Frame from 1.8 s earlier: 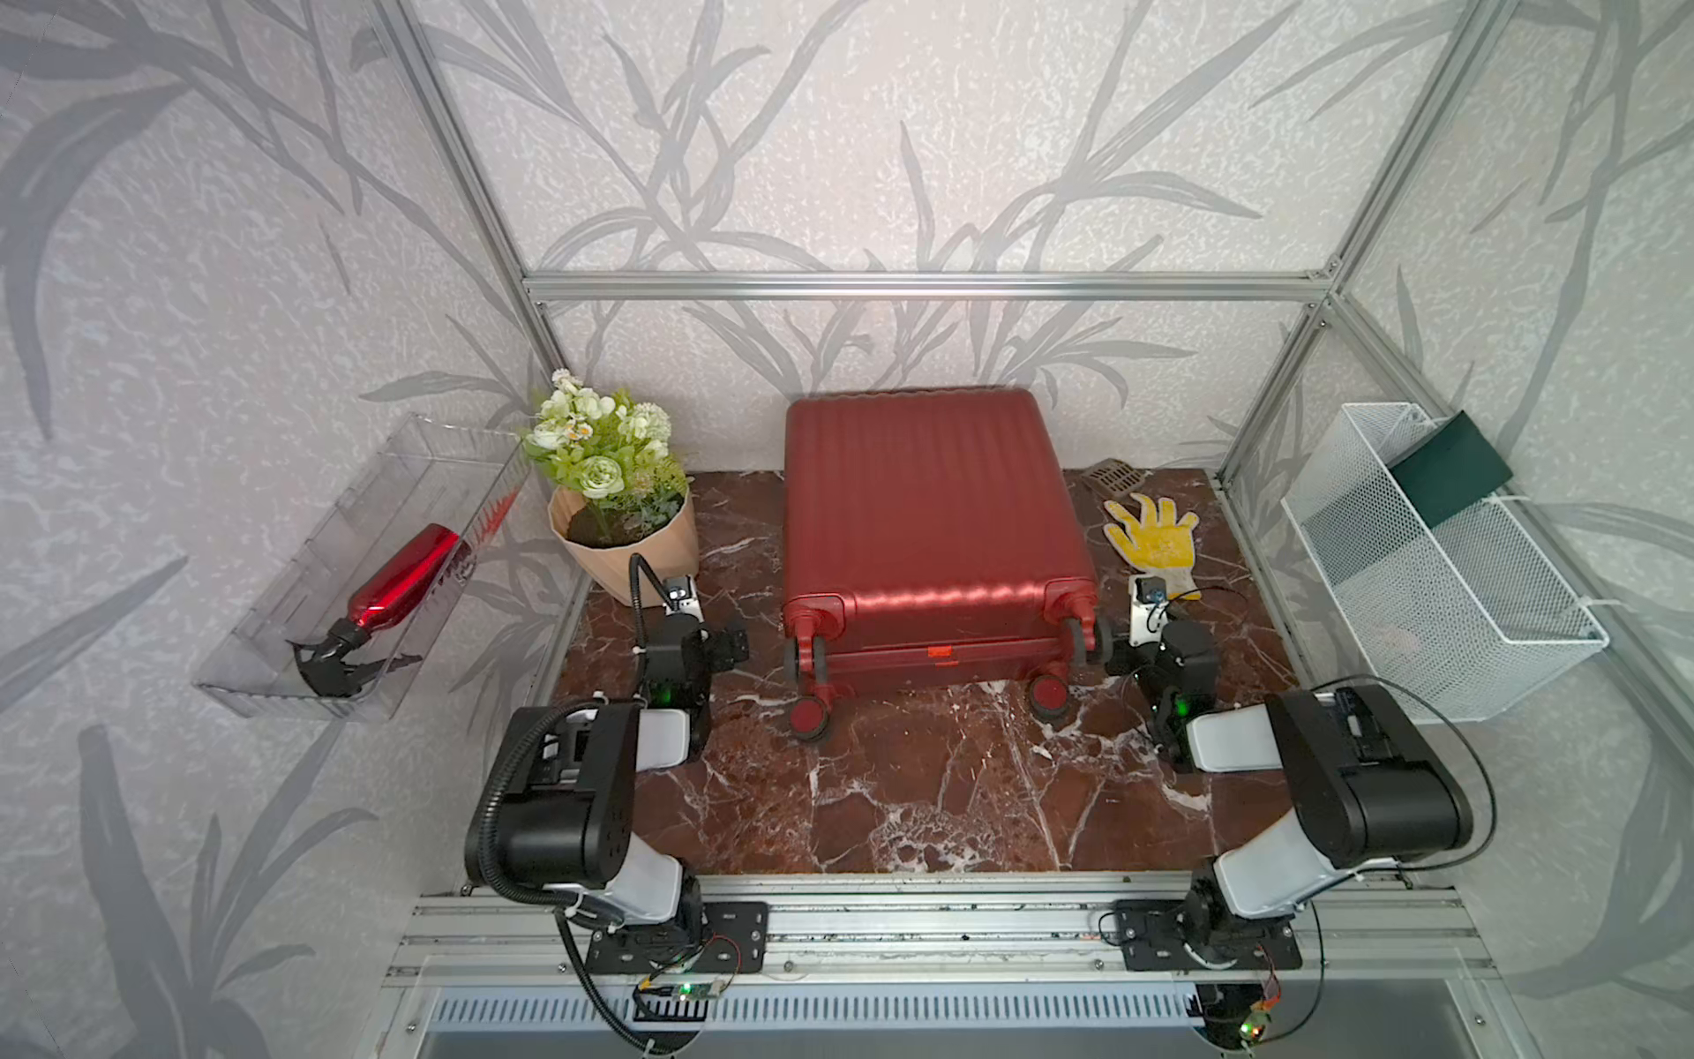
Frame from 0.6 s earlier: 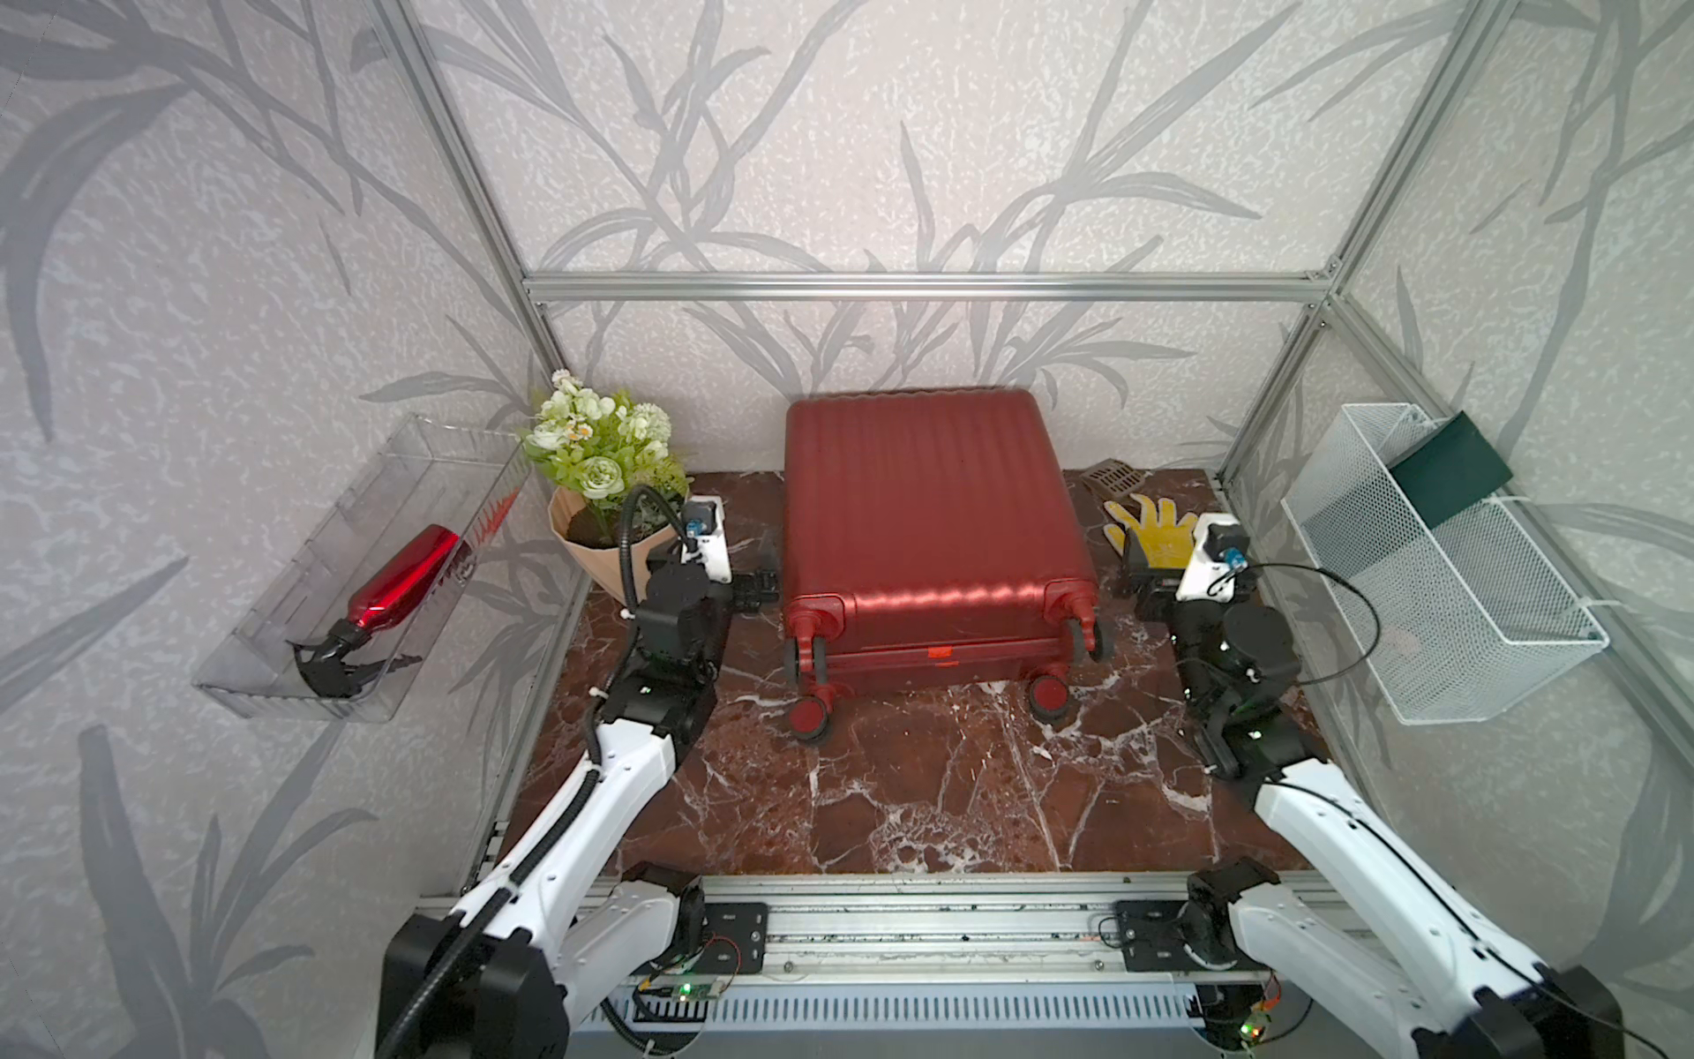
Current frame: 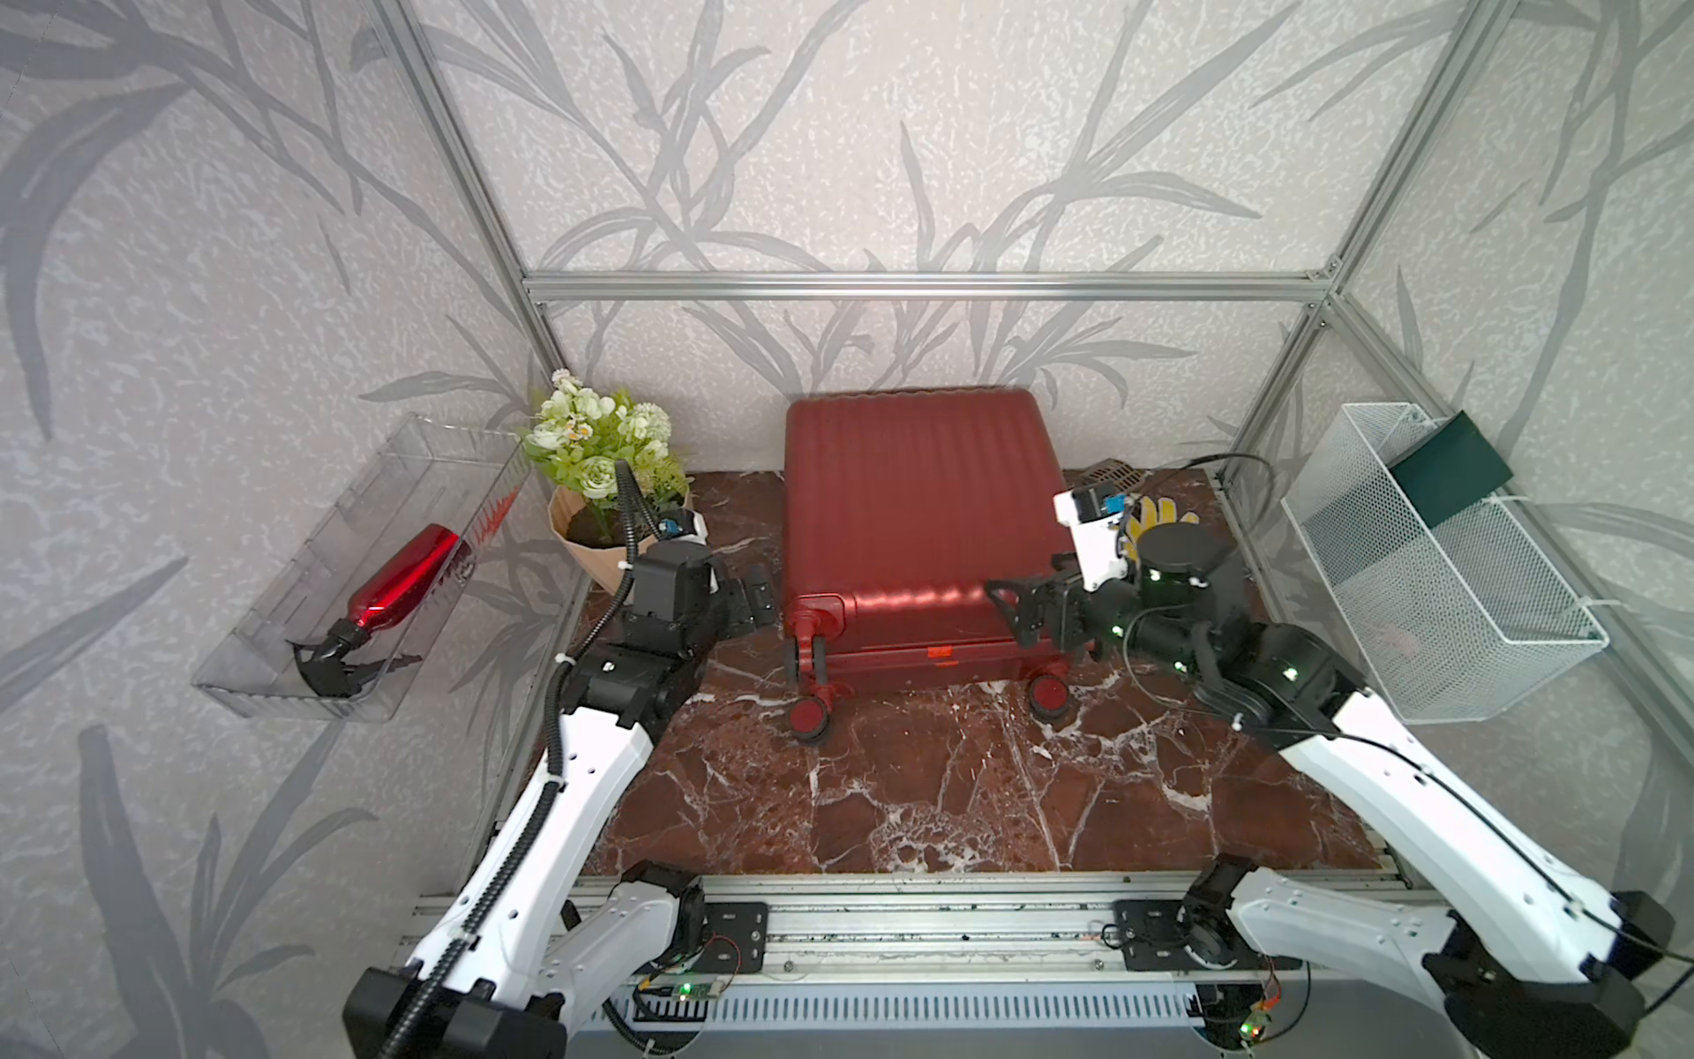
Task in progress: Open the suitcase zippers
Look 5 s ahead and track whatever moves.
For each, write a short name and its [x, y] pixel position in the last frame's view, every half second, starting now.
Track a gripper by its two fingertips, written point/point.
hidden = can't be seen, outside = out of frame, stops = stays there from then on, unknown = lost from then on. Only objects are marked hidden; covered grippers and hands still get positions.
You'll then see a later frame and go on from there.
red hard-shell suitcase: [934, 545] [942, 545] [969, 542] [985, 540] stops
left gripper: [688, 567]/[757, 567] [799, 575]/[834, 614] [839, 631]/[867, 664] [880, 671]/[898, 693] [907, 676]/[917, 686] [911, 670]/[918, 678] [913, 673]/[921, 681] [928, 687]/[936, 695] [940, 699]/[948, 707] [947, 710]/[955, 717] [945, 715]/[953, 724]
right gripper: [1043, 588]/[1083, 559] [1008, 622]/[1043, 588] [1040, 629]/[1073, 596] [1057, 636]/[1083, 604] [1043, 649]/[1072, 615] [1026, 668]/[1071, 633] [1020, 680]/[1064, 649] [1000, 680]/[1039, 650] [990, 691]/[1026, 657] [978, 705]/[1016, 670] [953, 704]/[993, 674]

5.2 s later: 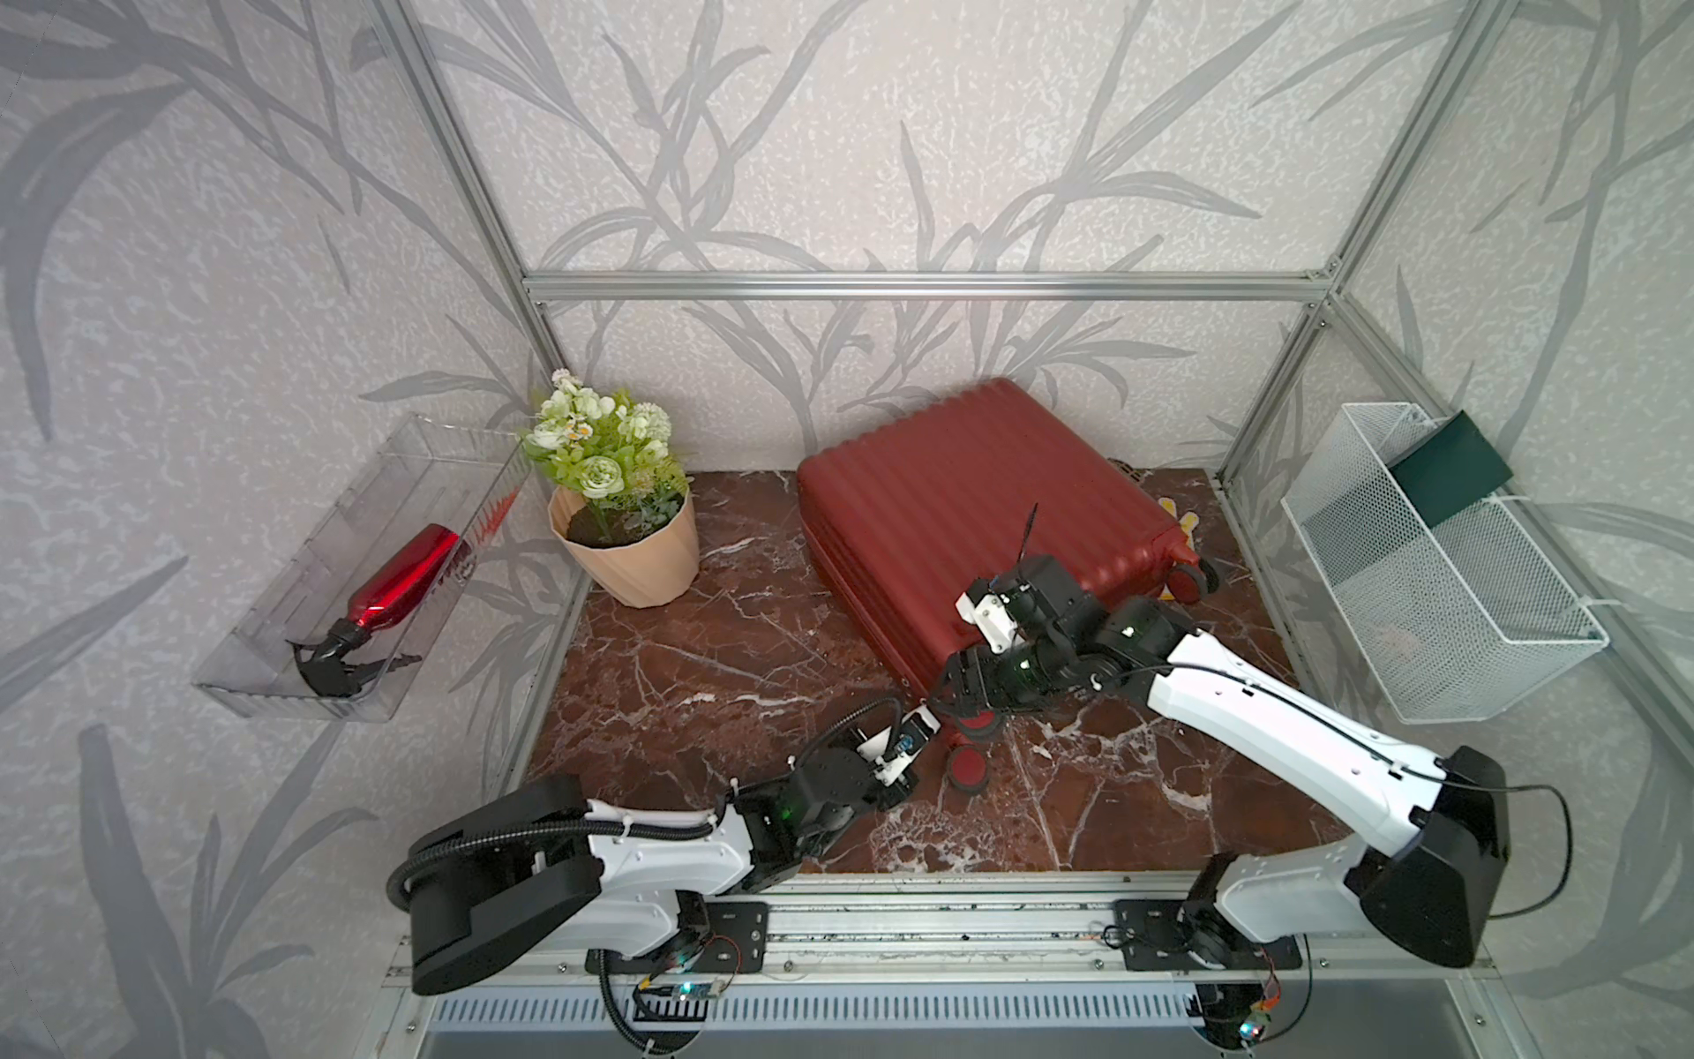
red hard-shell suitcase: [985, 545] [971, 547] [957, 548] [950, 548] [962, 544] [971, 543] [971, 540] [981, 535] [988, 531] stops
left gripper: [942, 715]/[950, 725] [930, 735]/[941, 753] [917, 756]/[932, 780] [831, 749]/[863, 723] [882, 689]/[904, 694] [907, 681]/[921, 695] [895, 676]/[906, 686] [905, 665]/[913, 673] [920, 662]/[927, 670] [936, 660]/[941, 668] [940, 659]/[945, 667]
right gripper: [942, 702]/[982, 672] [908, 691]/[943, 661] [874, 681]/[905, 650] [929, 622]/[953, 596] [973, 637]/[1006, 613] [1002, 646]/[1039, 622] [998, 663]/[1040, 632] stops

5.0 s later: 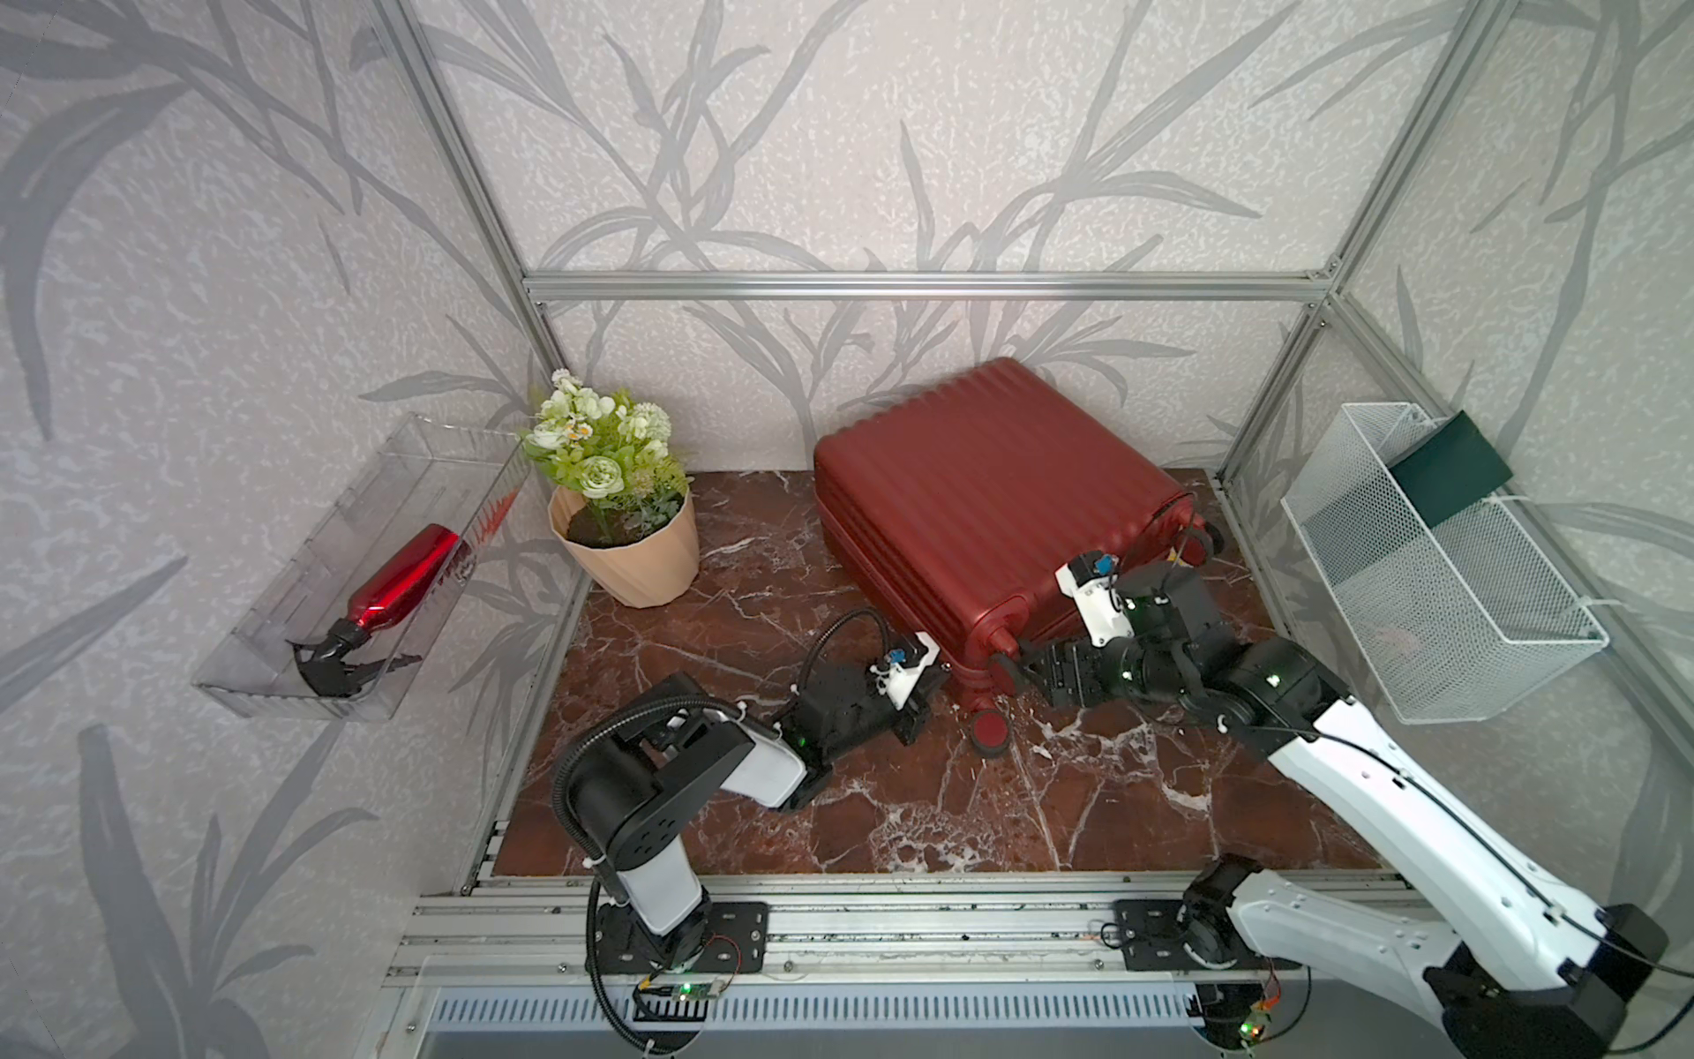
red hard-shell suitcase: [995, 527] [995, 527] [995, 527] [991, 531] [983, 541] [974, 552] [971, 556] [971, 556] [962, 554] [954, 549] [949, 545]
left gripper: [940, 659]/[945, 667] [946, 661]/[952, 669] [946, 662]/[952, 670] [946, 670]/[952, 678] [950, 686]/[955, 694] [952, 706]/[957, 713] [952, 712]/[957, 720] [950, 712]/[956, 720] [948, 721]/[953, 729] [948, 727]/[955, 735] [961, 730]/[969, 741]
right gripper: [993, 659]/[1035, 641] [1118, 549]/[1145, 535] [1139, 487]/[1161, 473] [1116, 467]/[1141, 451] [1098, 468]/[1124, 453] [1065, 518]/[1094, 499] [1023, 621]/[1053, 599] [968, 692]/[1007, 666] [938, 699]/[978, 675] [921, 694]/[958, 671] [901, 690]/[938, 667]

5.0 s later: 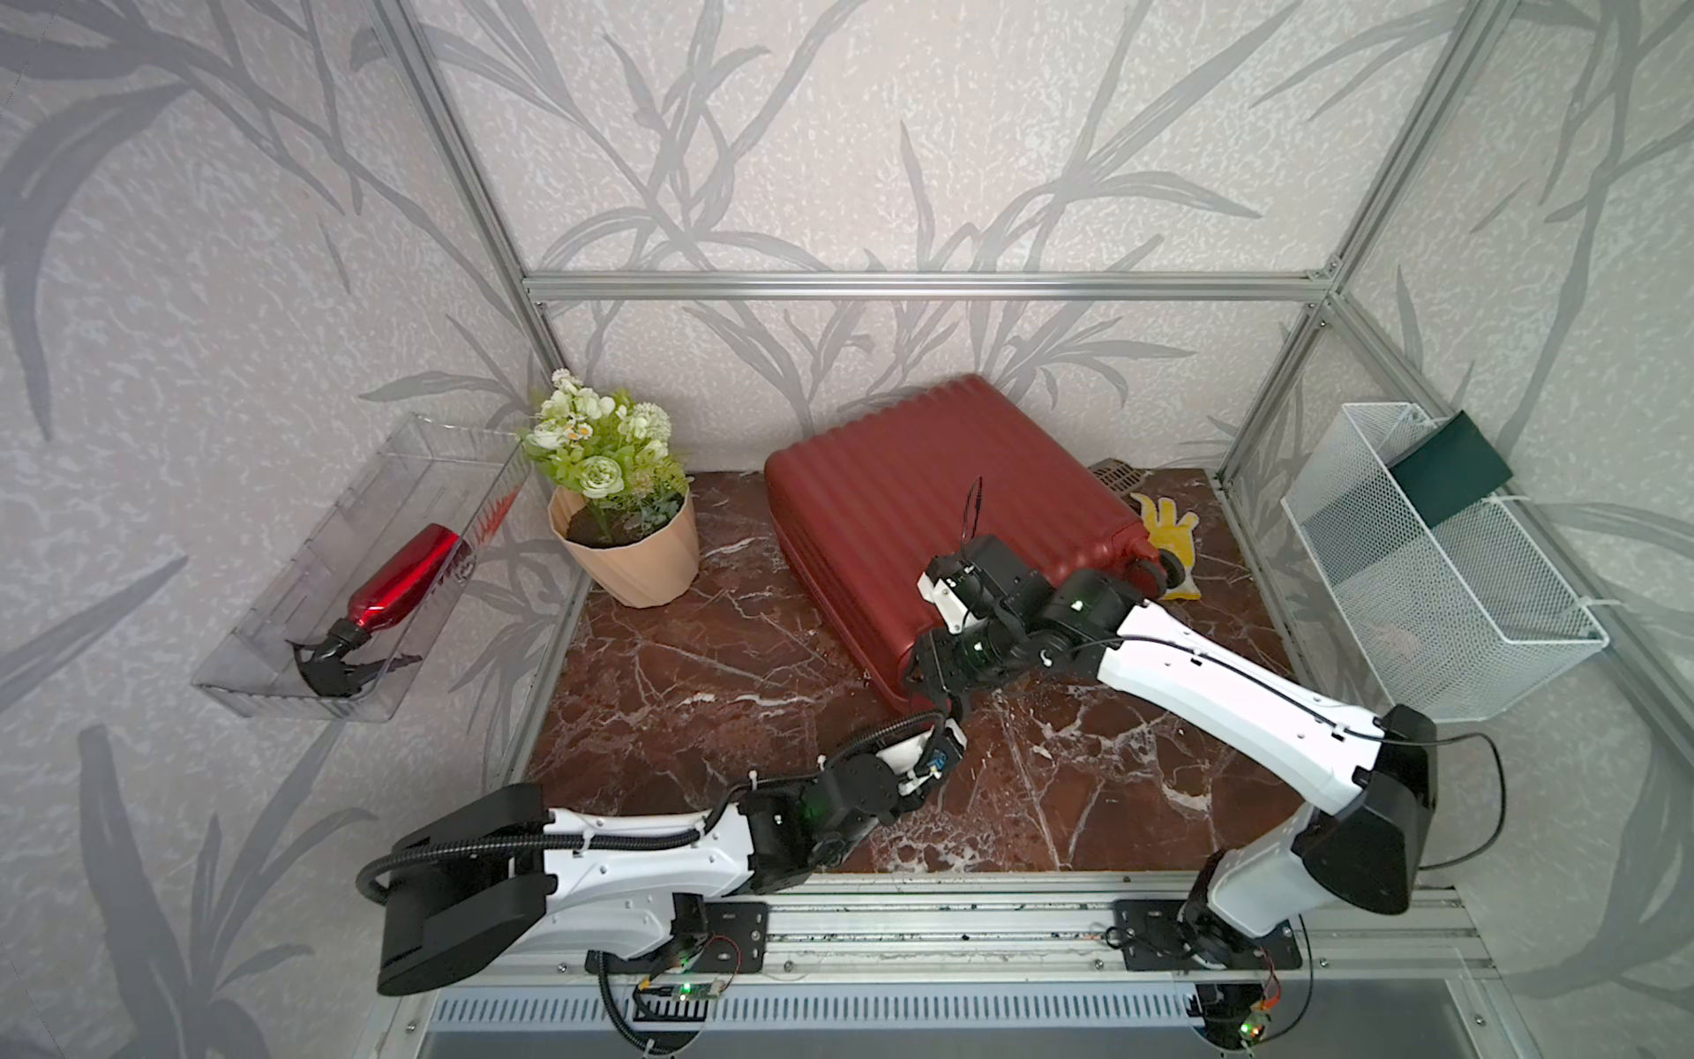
left gripper: [958, 728]/[966, 739] [1008, 757]/[1016, 773] [993, 736]/[1008, 765] [886, 575]/[927, 594] [856, 512]/[896, 524] [834, 515]/[876, 522] stops
right gripper: [903, 691]/[940, 667] [876, 683]/[913, 662] [924, 606]/[956, 585] [972, 668]/[1007, 639] [876, 725]/[908, 705] [861, 721]/[908, 706] [876, 678]/[916, 675] [876, 665]/[908, 659] [876, 657]/[895, 654] [907, 659]/[923, 654] [940, 659]/[956, 651]

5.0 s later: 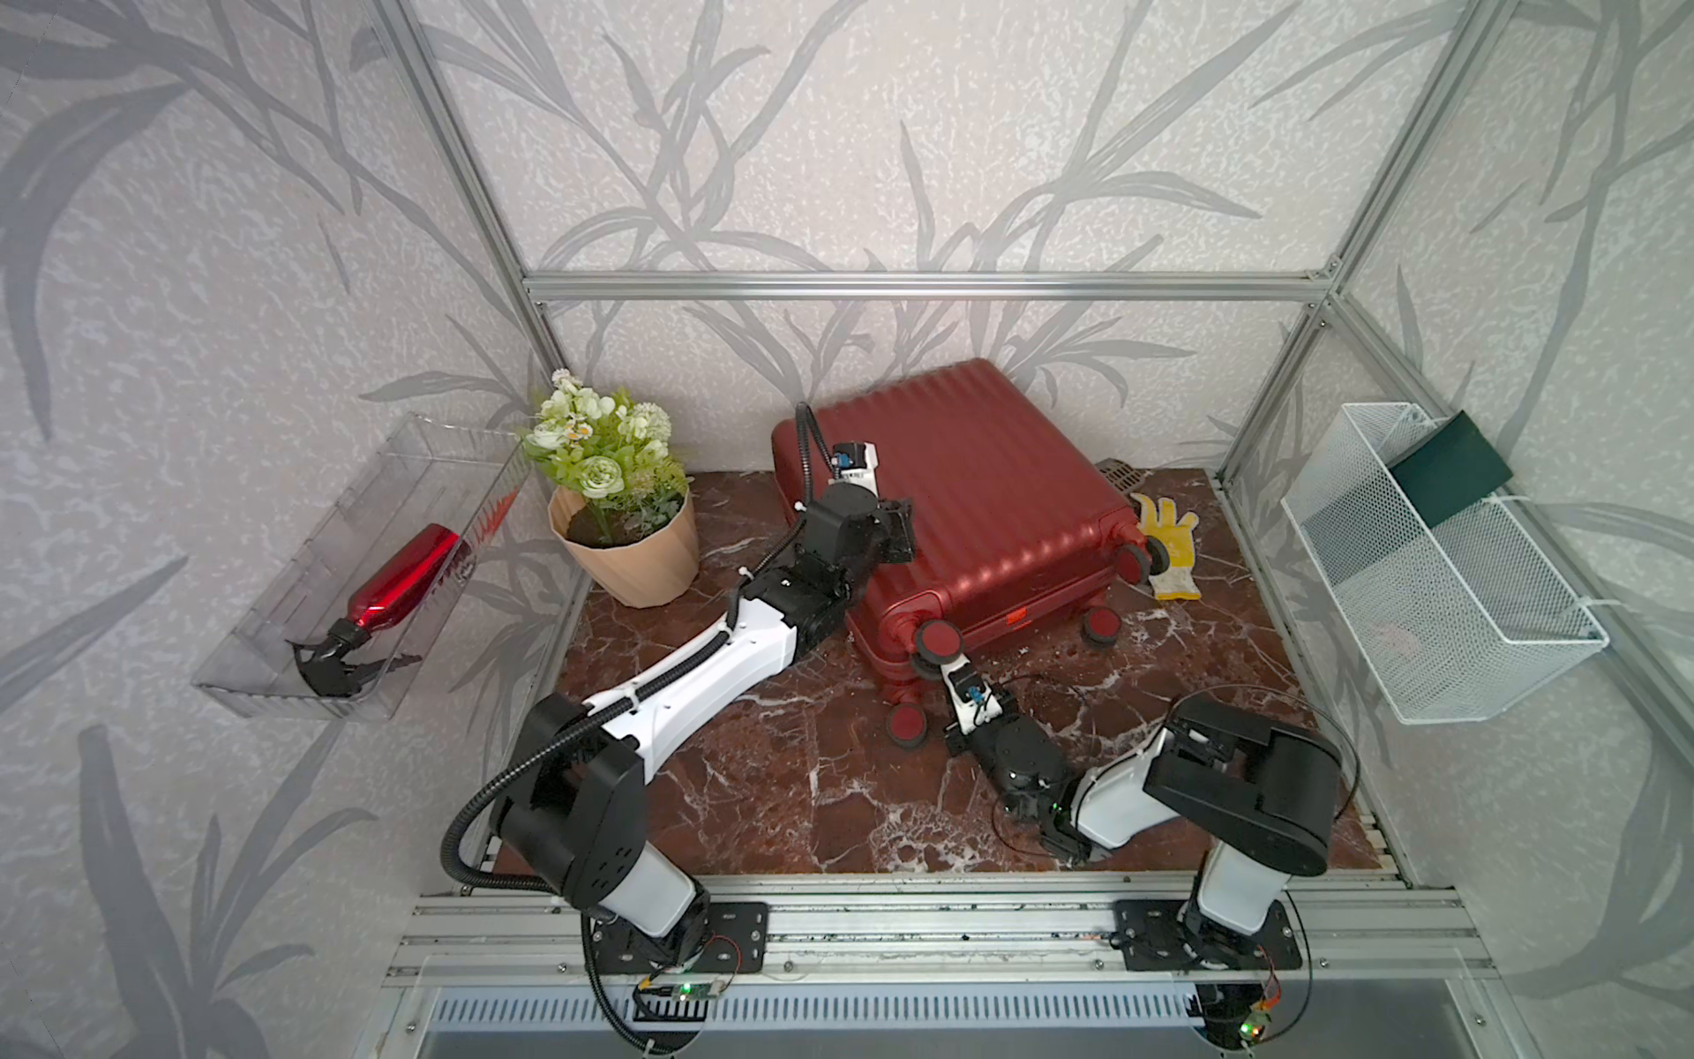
red hard-shell suitcase: [950, 524] [956, 524] [956, 524] [956, 524] [956, 524] [956, 524] [953, 527] [948, 534] [928, 537] [899, 540] [850, 532]
left gripper: [842, 519]/[884, 524] [873, 559]/[911, 577] [900, 598]/[934, 633] [908, 616]/[939, 653] [917, 621]/[942, 662] [926, 627]/[937, 674] [926, 627]/[935, 675] [897, 640]/[905, 687] [850, 638]/[858, 688] [805, 641]/[810, 693] [778, 638]/[789, 690]
right gripper: [940, 659]/[956, 651] [963, 657]/[974, 649] [963, 657]/[974, 649] [966, 656]/[976, 648] [969, 654]/[979, 646] [969, 654]/[979, 646] [964, 656]/[974, 648] [963, 654]/[974, 646] [993, 632]/[1004, 626] [1059, 608]/[1073, 605] [1085, 606]/[1101, 602]

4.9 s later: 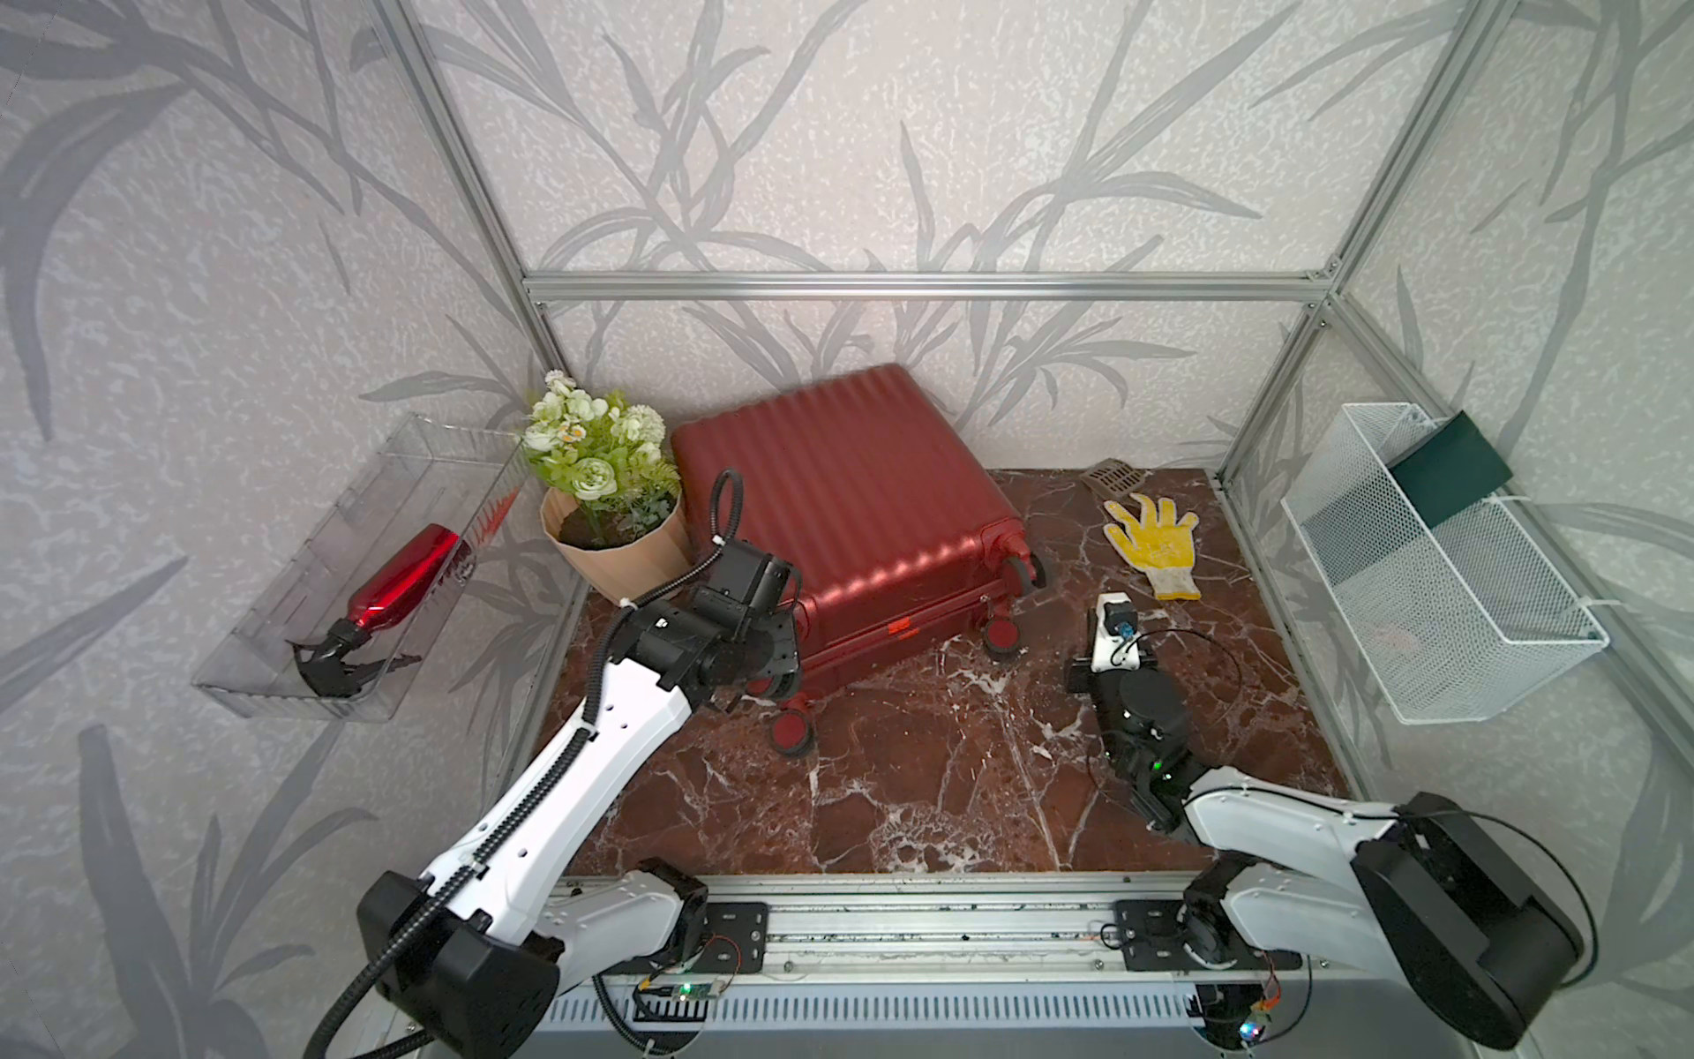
red hard-shell suitcase: [850, 532] [850, 532] [845, 528] [846, 529] [870, 534] [910, 535] [923, 535] [915, 529] [904, 518] [900, 514] [877, 518]
left gripper: [778, 638]/[789, 691] [774, 638]/[789, 687] [773, 638]/[789, 686] [773, 638]/[789, 686] [779, 636]/[793, 686] [794, 625]/[803, 677] [792, 618]/[802, 669] [783, 608]/[794, 658] [783, 588]/[792, 638] [797, 545]/[833, 569] [882, 547]/[915, 574]
right gripper: [1096, 606]/[1112, 604] [1016, 602]/[1030, 595] [984, 586]/[997, 578] [986, 589]/[999, 581] [1008, 605]/[1022, 599] [1043, 622]/[1057, 616] [1027, 642]/[1041, 632] [1038, 638]/[1052, 631] [1085, 606]/[1102, 602] [1108, 545]/[1133, 545] [1036, 578]/[1064, 560]

